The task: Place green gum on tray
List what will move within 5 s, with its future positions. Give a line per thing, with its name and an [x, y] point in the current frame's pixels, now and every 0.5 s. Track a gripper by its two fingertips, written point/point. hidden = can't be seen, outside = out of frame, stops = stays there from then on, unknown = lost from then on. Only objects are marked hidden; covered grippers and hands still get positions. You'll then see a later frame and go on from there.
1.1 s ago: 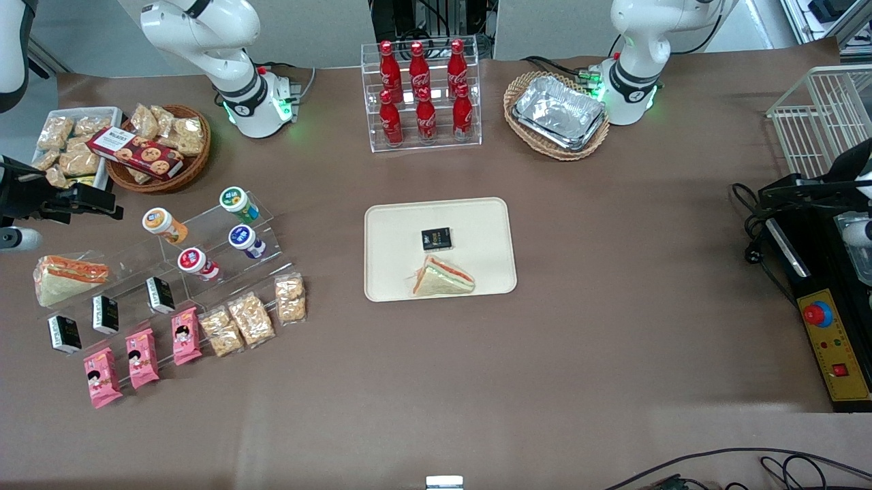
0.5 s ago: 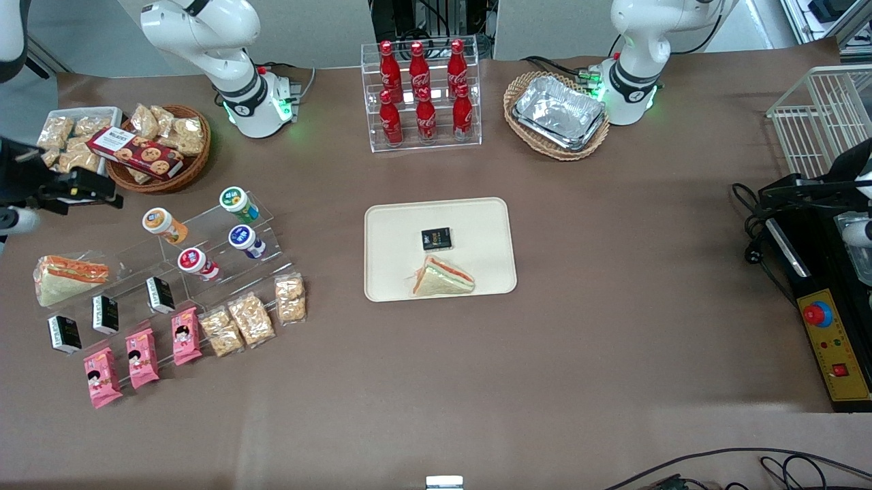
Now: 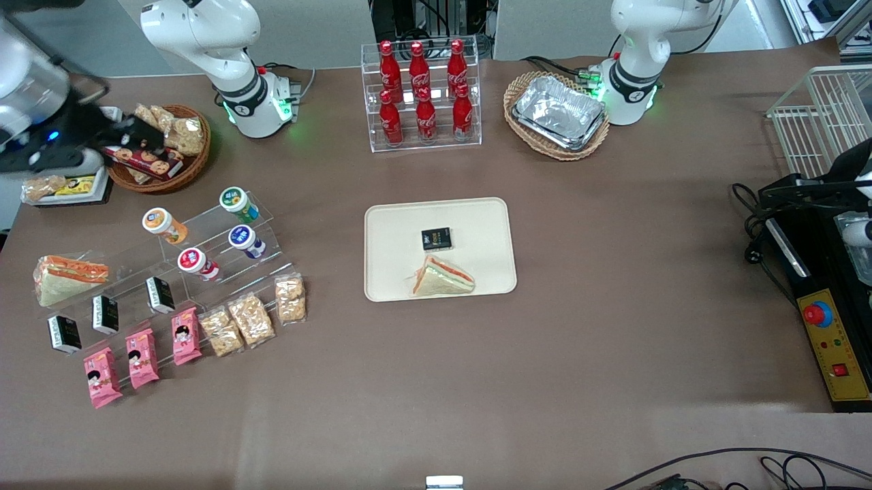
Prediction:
green gum bottle: [238, 204] [238, 204] [238, 204] [238, 204] [238, 204] [239, 205] [241, 207] [242, 208] [228, 196] [209, 167] [251, 152]
gripper: [117, 162]/[167, 157] [150, 131]/[198, 128] [165, 143]/[209, 140] [184, 164]/[225, 162] [206, 186]/[244, 185] [222, 193]/[259, 192] [226, 196]/[259, 195] [232, 201]/[255, 200] [219, 194]/[242, 192] [184, 159]/[210, 156] [234, 139]/[262, 137]

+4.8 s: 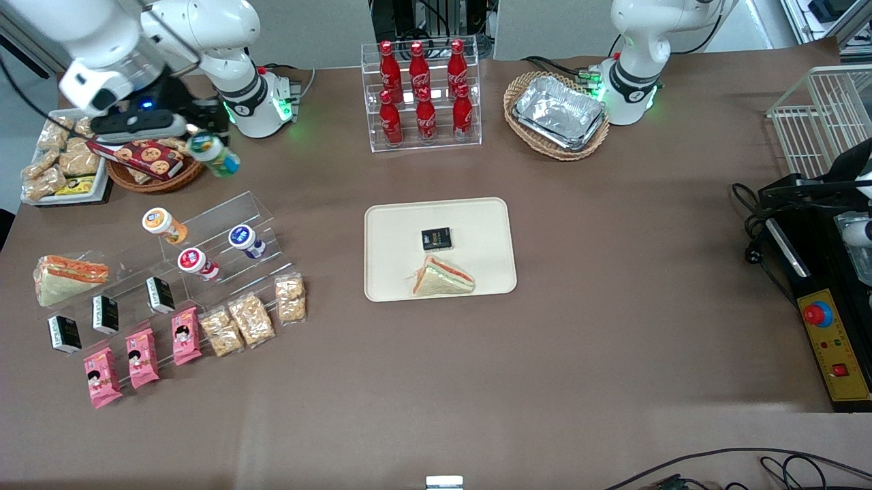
green gum bottle: [213, 154] [303, 150] [357, 181] [385, 213] [386, 221] stops
gripper: [199, 146]/[226, 143] [293, 134]/[320, 134] [358, 177]/[382, 178] [372, 207]/[394, 208] [375, 218]/[396, 220] [372, 217]/[401, 220] [370, 217]/[403, 220] [345, 200]/[384, 204] [234, 176]/[283, 175] [123, 189]/[173, 182] [87, 214]/[137, 207]

